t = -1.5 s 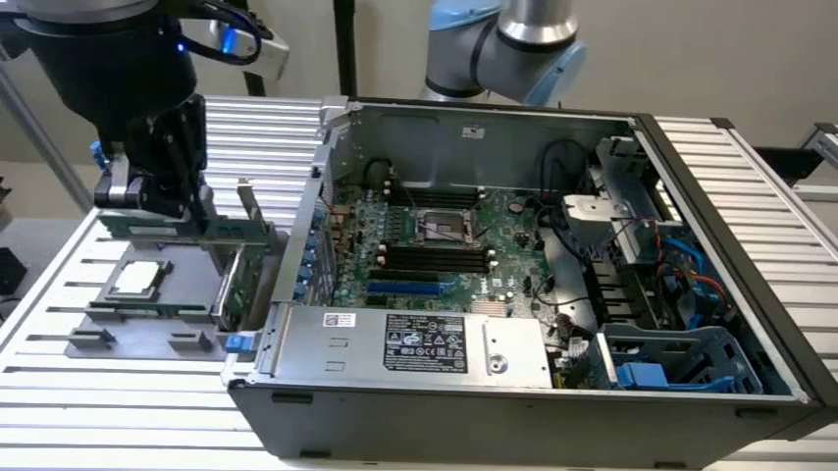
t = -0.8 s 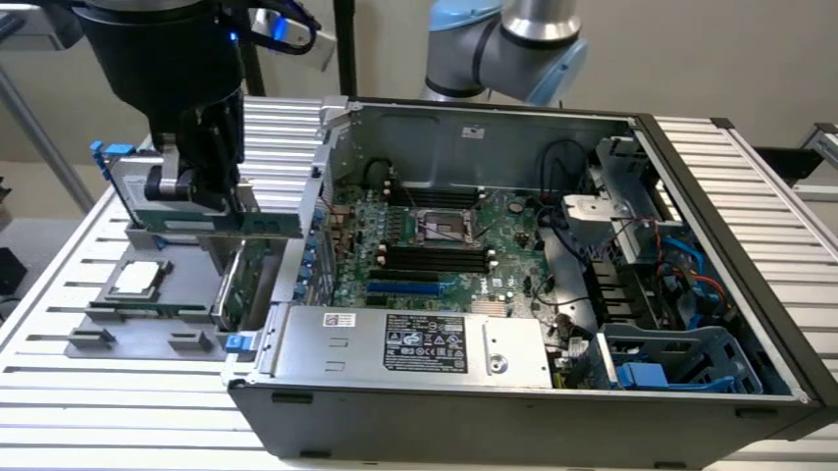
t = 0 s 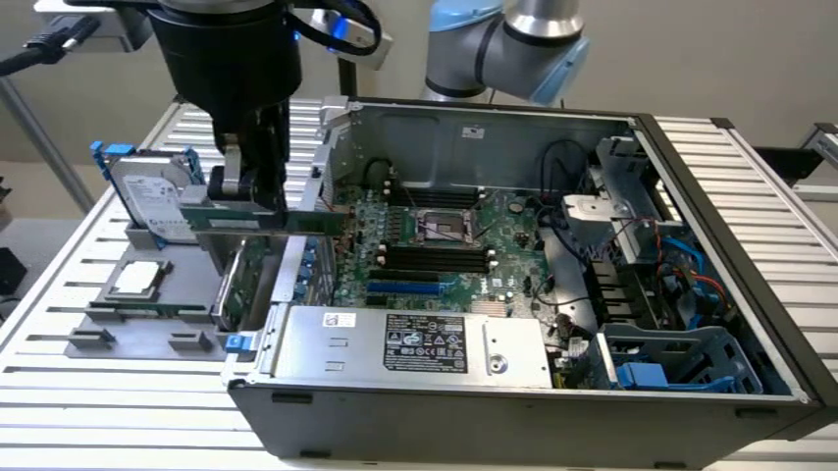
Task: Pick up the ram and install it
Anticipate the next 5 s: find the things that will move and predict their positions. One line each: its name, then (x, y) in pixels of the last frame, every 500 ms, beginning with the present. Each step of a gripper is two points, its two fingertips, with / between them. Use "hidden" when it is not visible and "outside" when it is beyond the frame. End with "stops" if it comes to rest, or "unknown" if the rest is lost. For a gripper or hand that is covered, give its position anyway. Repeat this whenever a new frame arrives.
green RAM stick: (263, 221) (291, 220) (318, 219) (346, 218) (373, 220) (399, 221) (424, 224) (439, 217) (443, 208) (445, 200) (445, 192)
gripper: (272, 218)/(272, 218) (299, 217)/(299, 217) (326, 217)/(326, 217) (353, 216)/(353, 216) (379, 217)/(379, 217) (405, 218)/(405, 218) (431, 221)/(431, 221) (447, 218)/(447, 218) (451, 211)/(451, 211) (453, 203)/(453, 203) (452, 196)/(452, 196)

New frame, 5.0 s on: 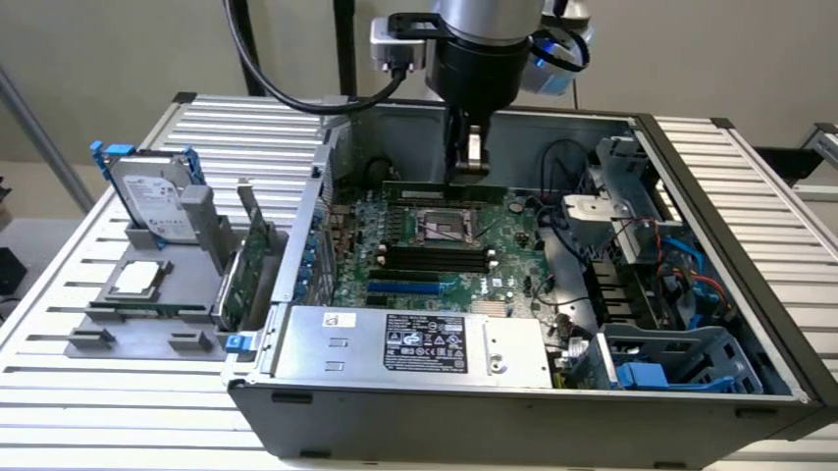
green RAM stick: (445, 192) (445, 192) (445, 192) (444, 192) (444, 192) (443, 194) (443, 197) (443, 202) (443, 207) (442, 213) (440, 219)
gripper: (452, 196)/(452, 196) (450, 195)/(450, 195) (450, 196)/(450, 196) (450, 196)/(450, 196) (450, 196)/(450, 196) (450, 196)/(450, 196) (449, 199)/(449, 199) (448, 205)/(448, 205) (448, 211)/(448, 211) (447, 217)/(447, 217) (446, 224)/(446, 224)

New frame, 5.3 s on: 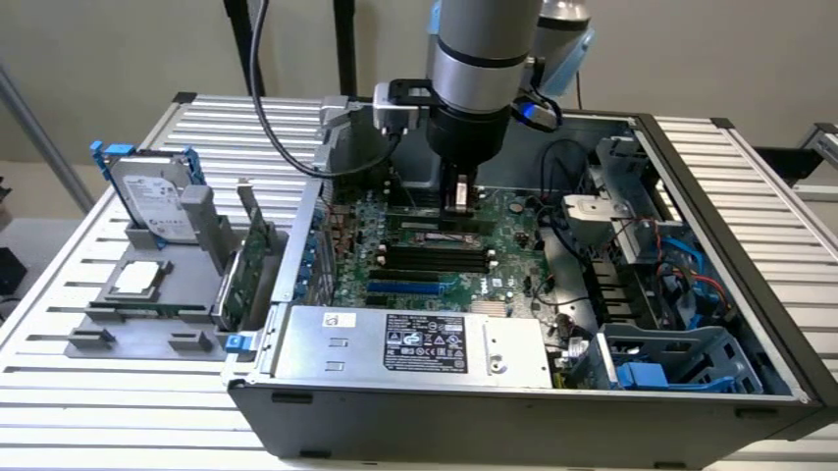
green RAM stick: (440, 224) (439, 230) (438, 236) (437, 242) (437, 247) (437, 250) stops
gripper: (446, 228)/(446, 228) (445, 234)/(445, 234) (444, 240)/(444, 240) (444, 246)/(444, 246) (444, 251)/(444, 251) (443, 257)/(443, 257) stops

